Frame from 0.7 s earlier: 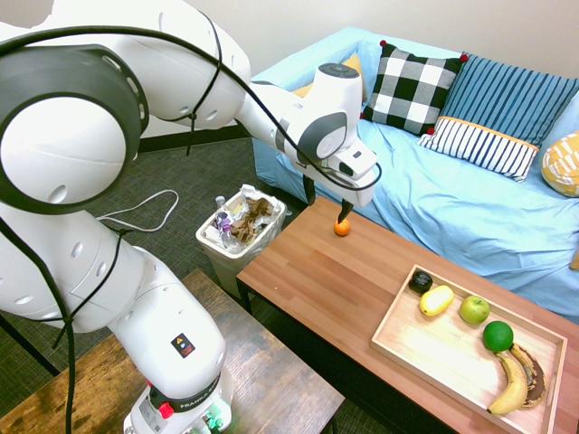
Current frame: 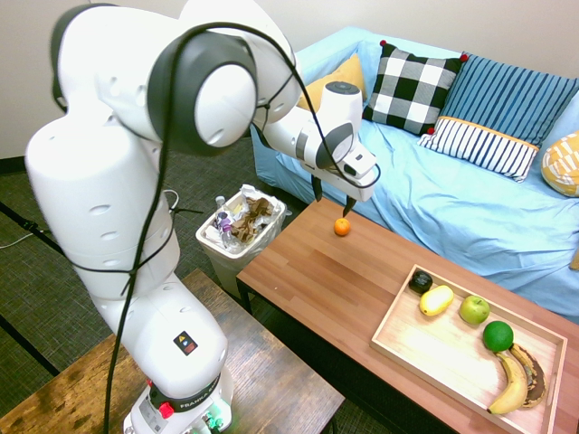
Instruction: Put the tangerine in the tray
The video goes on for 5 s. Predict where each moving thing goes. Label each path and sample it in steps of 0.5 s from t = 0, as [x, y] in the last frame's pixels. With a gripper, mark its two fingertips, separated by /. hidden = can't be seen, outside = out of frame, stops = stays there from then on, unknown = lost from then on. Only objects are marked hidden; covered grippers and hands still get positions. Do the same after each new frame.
orange tangerine: [342, 227] [342, 227] [342, 227] [342, 227] [343, 228] [368, 214] [422, 244] [455, 296] [438, 327] [433, 332] [433, 331]
gripper: [346, 213]/[323, 198] [345, 221]/[325, 208] [351, 233]/[332, 222] [355, 234]/[337, 222] [351, 229]/[339, 221] [362, 216]/[353, 210] [440, 231]/[429, 222] [467, 311]/[457, 297] [443, 330]/[434, 318] [439, 336]/[431, 324] [446, 335]/[435, 319]

